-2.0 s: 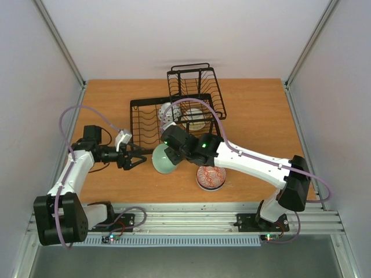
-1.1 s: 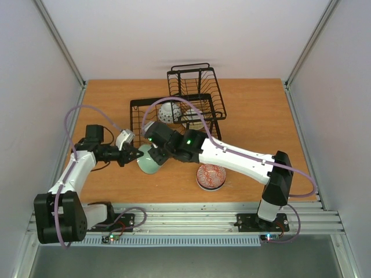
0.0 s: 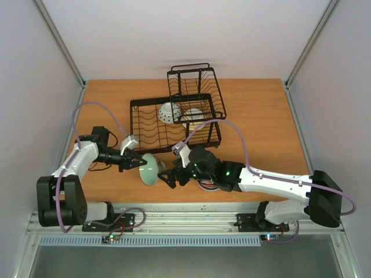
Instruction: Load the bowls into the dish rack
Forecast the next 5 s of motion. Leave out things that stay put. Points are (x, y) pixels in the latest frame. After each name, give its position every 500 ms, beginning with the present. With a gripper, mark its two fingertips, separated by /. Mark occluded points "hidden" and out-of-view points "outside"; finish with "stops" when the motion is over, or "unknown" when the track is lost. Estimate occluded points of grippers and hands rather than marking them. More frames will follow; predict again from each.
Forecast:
pale green bowl: (151, 169) (151, 170) (151, 170) (150, 170) (148, 176) (148, 156) (143, 135) (158, 126) (175, 127) stops
robot's left gripper: (147, 160)/(147, 161) (146, 160)/(147, 161) (146, 160)/(146, 161) (145, 160)/(145, 160) (145, 156)/(147, 164) (135, 142)/(144, 151) (102, 131)/(116, 132) (103, 133)/(117, 134) stops
robot's right gripper: (156, 176)/(169, 159) (151, 173)/(162, 159) (151, 175)/(162, 162) (151, 174)/(159, 166) (147, 179)/(156, 169) (143, 165)/(155, 151) (134, 145)/(143, 131) (147, 132)/(154, 120) (163, 131)/(170, 119) (170, 131)/(177, 120) (166, 135)/(176, 119)

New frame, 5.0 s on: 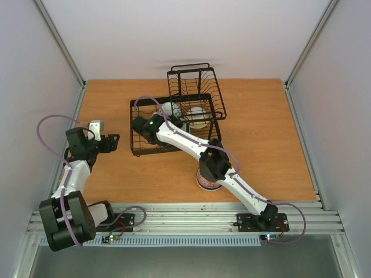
bowl with red patterned inside and blue zigzag outside: (210, 176) (210, 176) (210, 176) (210, 176) (210, 176) (210, 176) (212, 173) (185, 167) (158, 166) (146, 160) (142, 160)
robot's left gripper: (105, 135)/(118, 135) (105, 135)/(119, 135) (105, 135)/(119, 135) (108, 134)/(121, 135) (111, 134)/(124, 136) (113, 134)/(125, 136) (113, 134)/(125, 137) (127, 138)/(137, 143) (135, 142)/(143, 151) (136, 144)/(144, 154) (138, 149)/(139, 150)
robot's right gripper: (166, 135)/(176, 119) (159, 138)/(170, 121) (149, 150)/(159, 135) (197, 157)/(206, 152) (215, 166)/(223, 163) (218, 169)/(219, 168) (221, 165)/(222, 164) (194, 156)/(194, 156) (164, 154)/(165, 153) (151, 146)/(151, 146) (144, 146)/(145, 144)

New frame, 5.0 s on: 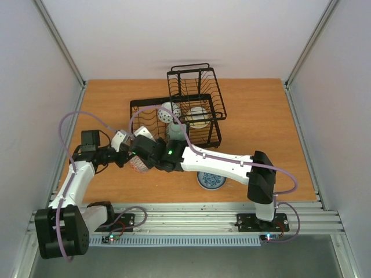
bowl with red patterned inside and blue zigzag outside: (141, 160) (144, 164) (144, 167) (145, 168) (144, 169) hidden hidden (144, 122) (144, 118) (148, 115) (148, 114)
robot's left gripper: (138, 149)/(139, 150) (143, 155)/(144, 155) (143, 156)/(144, 156) (144, 158)/(144, 158) (143, 157)/(143, 158) (138, 146)/(144, 156) (117, 137)/(130, 141) (114, 137)/(127, 140) stops
robot's right gripper: (143, 147)/(147, 144) (153, 165)/(167, 152) (150, 177)/(162, 164) (146, 175)/(155, 163) (146, 175)/(153, 166) (141, 167)/(152, 157) (138, 152)/(148, 139) (140, 131)/(148, 119) (136, 123)/(141, 111) (142, 120)/(145, 108) (142, 119)/(145, 107)

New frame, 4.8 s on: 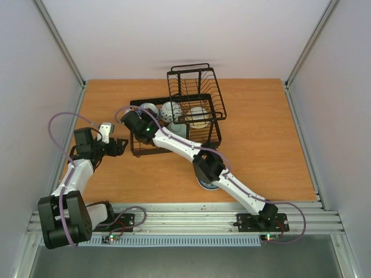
blue floral bowl: (211, 176) (211, 176) (211, 176) (211, 176) (211, 176) (211, 176) (211, 176) (210, 175) (210, 170) (190, 162) (169, 158)
robot's left gripper: (114, 138)/(127, 140) (114, 137)/(127, 139) (114, 137)/(127, 139) (115, 137)/(128, 139) (116, 137)/(129, 139) (117, 137)/(130, 140) (117, 137)/(130, 140) (118, 137)/(130, 140) (119, 137)/(131, 140) (128, 140)/(138, 145) (141, 149)/(147, 158)
robot's right gripper: (142, 119)/(145, 107) (142, 125)/(147, 108) (145, 132)/(151, 113) (152, 151)/(160, 138) (201, 156)/(211, 152) (215, 164)/(223, 162) (217, 170)/(221, 169) (219, 169)/(219, 169) (222, 163)/(222, 163) (195, 152)/(195, 152) (170, 148)/(170, 148)

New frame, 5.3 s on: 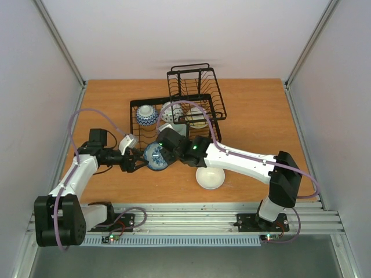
blue floral bowl: (157, 156) (150, 158) (146, 163) (148, 168) (148, 170) (147, 171) (148, 171) (150, 172) (155, 172) hidden (150, 135)
robot's left gripper: (143, 152)/(148, 161) (144, 153)/(148, 161) (144, 155)/(144, 156) (147, 160)/(147, 160) (147, 161)/(147, 162) (147, 162)/(147, 163) (147, 162)/(147, 162) (146, 161)/(146, 161) (143, 151)/(148, 162) (130, 140)/(141, 149) (117, 136)/(130, 140)
robot's right gripper: (163, 145)/(163, 145) (156, 146)/(156, 146) (148, 154)/(152, 150) (151, 169)/(166, 152) (150, 175)/(161, 161) (147, 174)/(156, 161) (148, 175)/(159, 162) (149, 174)/(154, 167) (152, 174)/(160, 165) (142, 147)/(153, 136) (141, 143)/(150, 130)

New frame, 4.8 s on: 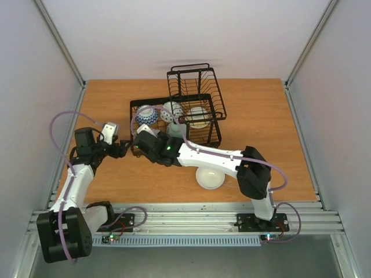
plain white bowl: (210, 176) (210, 176) (210, 176) (210, 176) (210, 176) (210, 176) (210, 176) (210, 176) (210, 176) (208, 179) (186, 165)
robot's left gripper: (119, 135)/(132, 141) (117, 135)/(130, 140) (118, 137)/(131, 141) (118, 137)/(131, 141) (119, 137)/(131, 141) (119, 137)/(131, 141) (119, 137)/(132, 141) (121, 138)/(133, 142) (122, 138)/(133, 142) (122, 138)/(134, 142) (141, 147)/(148, 155)
robot's right gripper: (144, 146)/(153, 134) (141, 142)/(148, 130) (146, 140)/(152, 128) (148, 139)/(153, 127) (142, 143)/(151, 125) (146, 148)/(157, 130) (169, 156)/(183, 144) (209, 164)/(220, 160) (214, 175)/(221, 173) (216, 173)/(216, 173) (194, 156)/(195, 156)

